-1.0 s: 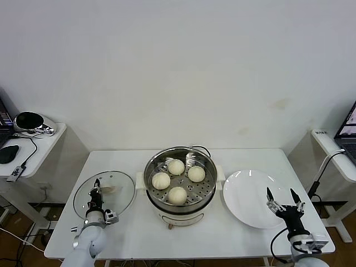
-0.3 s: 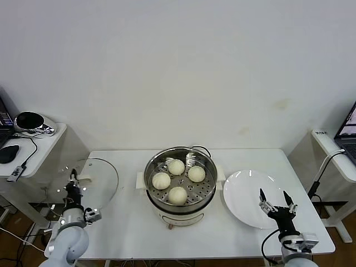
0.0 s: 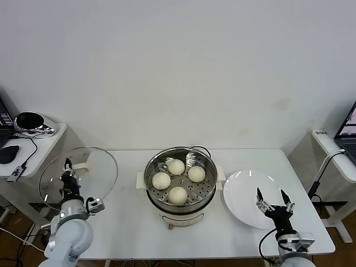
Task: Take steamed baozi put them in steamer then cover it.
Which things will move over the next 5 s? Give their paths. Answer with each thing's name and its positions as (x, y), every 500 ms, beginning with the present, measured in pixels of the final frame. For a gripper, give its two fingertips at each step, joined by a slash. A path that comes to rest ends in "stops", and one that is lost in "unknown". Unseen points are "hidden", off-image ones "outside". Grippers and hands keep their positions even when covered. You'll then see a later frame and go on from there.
glass lid with cream handle: (78, 179) (101, 170) (135, 167) (176, 166) (179, 170) (181, 175) stops
robot's left gripper: (69, 148)/(69, 149) (83, 136)/(85, 138) (121, 135)/(122, 136) (164, 131)/(165, 133) (173, 134)/(173, 136) (176, 141)/(176, 143) (175, 144)/(175, 145) (175, 145)/(175, 146) (176, 145)/(177, 147) (175, 141)/(178, 153) (177, 142)/(182, 160)
robot's right gripper: (284, 182)/(261, 179) (289, 186)/(265, 183) (296, 188)/(272, 185) (303, 190)/(278, 187) (306, 192)/(280, 188) (304, 192)/(279, 188) (303, 191)/(278, 187) (303, 191)/(278, 188) (302, 192)/(277, 188) stops

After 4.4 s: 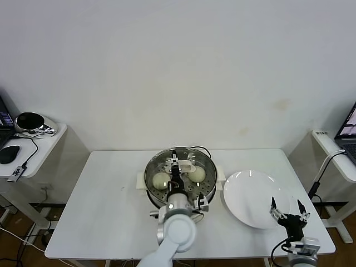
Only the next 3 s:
robot's left gripper: (175, 142)/(177, 152) (177, 142)/(181, 159) (164, 141)/(173, 158) (125, 151)/(146, 165) (99, 189)/(124, 196) (94, 212)/(120, 216) unknown
robot's right gripper: (302, 192)/(277, 189) (301, 193)/(276, 189) (294, 194)/(269, 190) (275, 196)/(252, 196) (258, 206)/(235, 206) (259, 208)/(236, 209) unknown

